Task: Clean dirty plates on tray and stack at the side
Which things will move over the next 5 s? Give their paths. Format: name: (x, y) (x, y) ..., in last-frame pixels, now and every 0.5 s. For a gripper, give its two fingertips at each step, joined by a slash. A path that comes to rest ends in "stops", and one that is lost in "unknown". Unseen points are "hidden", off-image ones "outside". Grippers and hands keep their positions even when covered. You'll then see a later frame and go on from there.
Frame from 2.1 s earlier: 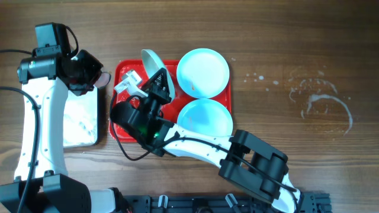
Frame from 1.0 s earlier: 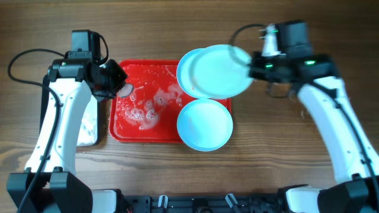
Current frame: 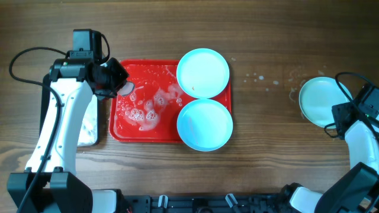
light blue plate: (203, 73) (203, 73) (203, 73) (203, 73) (202, 73) (197, 72) (195, 72) (192, 78) (175, 91) (155, 105) (147, 108)
robot's right gripper: (344, 116)/(347, 124) (299, 69)/(315, 83) (211, 87)/(226, 89) (217, 86)/(225, 88) (218, 88)/(223, 90) (215, 81)/(223, 82) (213, 72)/(222, 70) (217, 71)/(217, 71) (193, 81)/(193, 81) (177, 100)/(177, 100) (175, 102)/(188, 102)

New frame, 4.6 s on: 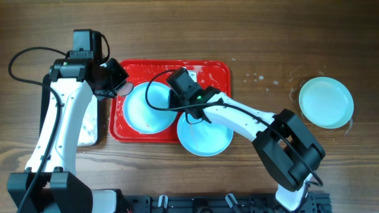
light blue plate: (150, 108) (147, 108) (143, 109) (142, 109) (142, 109) (142, 109) (142, 108) (143, 103) (143, 102) stops
light blue plate: (205, 130) (204, 129) (204, 129) (201, 112) (202, 104) stops
pink sponge: (124, 89) (124, 89) (124, 89) (124, 89) (124, 91) (122, 96) (123, 99) (126, 104) (138, 113) (140, 118) (140, 112)
robot's left gripper: (122, 82)/(122, 82) (122, 82)/(122, 82) (122, 82)/(122, 82) (122, 83)/(122, 83) (122, 84)/(122, 84) (119, 91)/(119, 91) (119, 91)/(119, 91) (120, 92)/(120, 92) (136, 107)/(136, 106) (140, 115)/(140, 115) (136, 103)/(136, 103)
robot's right gripper: (173, 100)/(178, 101) (184, 102)/(193, 102) (194, 111)/(199, 111) (197, 90)/(202, 90) (201, 79)/(208, 79) (160, 86)/(168, 83) (162, 98)/(168, 95) (166, 94)/(166, 94) (167, 94)/(168, 94) (167, 94)/(168, 94) (170, 92)/(170, 92)

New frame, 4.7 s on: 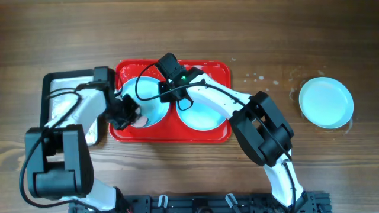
light blue plate: (143, 102) (144, 98) stops
pink sponge: (139, 121) (141, 107) (144, 93) (145, 94) (145, 106) (145, 107) (135, 103) (140, 110) (139, 109) (136, 106) (133, 102)
robot's left gripper: (139, 120)/(139, 120) (137, 92)/(137, 92) (136, 100)/(136, 100) (136, 81)/(136, 81) (138, 98)/(138, 98) (149, 109)/(149, 109) (132, 93)/(132, 93) (140, 112)/(140, 112) (137, 96)/(137, 96) (131, 100)/(131, 100) (131, 100)/(131, 100)
robot's right gripper: (167, 94)/(168, 94) (171, 91)/(171, 91) (170, 90)/(171, 90) (170, 90)/(171, 90) (170, 92)/(170, 92) (170, 92)/(170, 92) (170, 90)/(170, 90) (168, 92)/(168, 92) (169, 90)/(170, 90) (169, 91)/(169, 91) (160, 91)/(174, 89)

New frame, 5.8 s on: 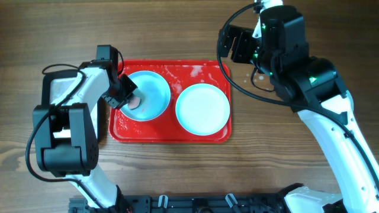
light blue plate: (144, 96) (144, 92) (144, 88) (144, 88) (144, 88) (144, 88) stops
pink sponge: (134, 102) (133, 98) (133, 94) (133, 94) (133, 94) (132, 96) (130, 100) (130, 103) (130, 103) (130, 104) (137, 100)
robot's left gripper: (131, 100)/(131, 100) (131, 95)/(131, 95) (130, 90)/(130, 90) (130, 90)/(130, 90) (130, 90)/(130, 90) (130, 93)/(130, 93) (129, 98)/(129, 98) (129, 99)/(129, 99) (129, 99)/(129, 99) (129, 100)/(129, 100) (147, 97)/(147, 97)
robot's right gripper: (221, 32)/(255, 36) (220, 33)/(254, 37) (220, 33)/(254, 37) (220, 33)/(254, 37) (220, 33)/(254, 37) (218, 31)/(249, 41) (224, 40)/(251, 59) (167, 58)/(190, 61) (158, 80)/(172, 79) (163, 84)/(166, 84) (165, 84)/(165, 84)

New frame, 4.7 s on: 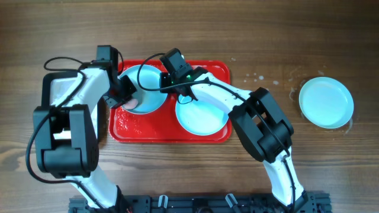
pink sponge: (130, 104) (143, 98) (148, 89) (149, 83) (142, 96) (134, 107) (133, 91) (147, 86) (146, 99) (135, 93) (130, 91)
robot's left gripper: (130, 100)/(130, 100) (143, 98)/(143, 98) (129, 89)/(129, 89) (150, 80)/(150, 80) (141, 99)/(141, 99) (132, 102)/(132, 102) (129, 87)/(129, 87) (147, 83)/(147, 83) (147, 98)/(147, 98) (127, 94)/(127, 94) (142, 83)/(142, 83)

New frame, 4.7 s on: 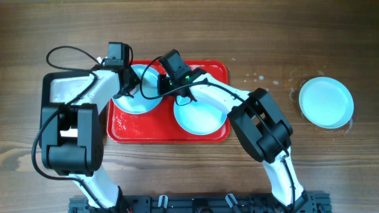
light blue plate: (137, 89) (137, 89) (137, 89) (138, 89) (138, 90) (140, 91) (145, 84) (150, 73) (150, 73) (151, 73) (154, 75)
pink sponge: (131, 91) (129, 91) (127, 91) (132, 89) (148, 82) (135, 94) (119, 105) (105, 109) (91, 111) (84, 110) (79, 110)
robot's left gripper: (127, 85)/(127, 85) (155, 88)/(155, 88) (135, 101)/(135, 101) (124, 81)/(124, 81) (152, 82)/(152, 82) (128, 89)/(128, 89) (119, 99)/(119, 99) (104, 107)/(104, 107) (86, 104)/(86, 104) (75, 104)/(75, 104) (75, 104)/(75, 104)
robot's right gripper: (162, 87)/(162, 87) (163, 87)/(163, 87) (162, 87)/(162, 87) (162, 87)/(162, 87) (162, 87)/(163, 87) (162, 87)/(163, 87) (167, 86)/(167, 86) (183, 62)/(183, 62) (179, 56)/(180, 56) (171, 56)/(171, 56) (162, 70)/(162, 70)

